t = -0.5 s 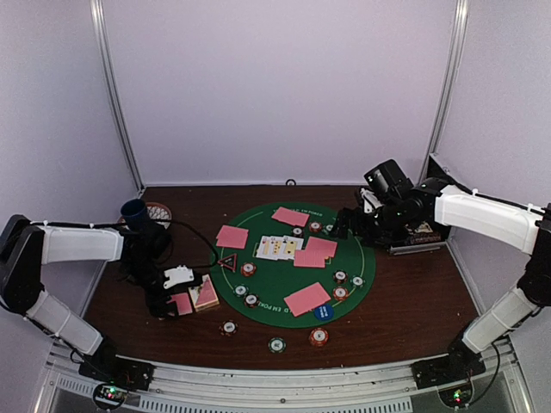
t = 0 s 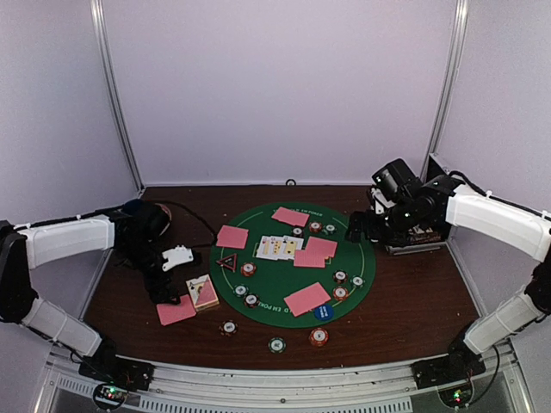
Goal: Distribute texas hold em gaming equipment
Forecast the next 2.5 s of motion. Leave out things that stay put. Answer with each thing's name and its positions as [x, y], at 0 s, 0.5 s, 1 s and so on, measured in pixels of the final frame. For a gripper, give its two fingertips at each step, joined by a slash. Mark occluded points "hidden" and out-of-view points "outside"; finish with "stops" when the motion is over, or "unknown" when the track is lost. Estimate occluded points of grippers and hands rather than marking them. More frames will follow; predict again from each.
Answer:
robot's left gripper: [172, 275]/[179, 302] [154, 241]/[175, 262] [157, 244]/[180, 260] [152, 237]/[177, 251] [138, 236]/[165, 243] [136, 235]/[164, 242]
robot's right gripper: [346, 237]/[378, 241] [401, 234]/[436, 234] [424, 222]/[456, 226] [409, 224]/[440, 223] stops

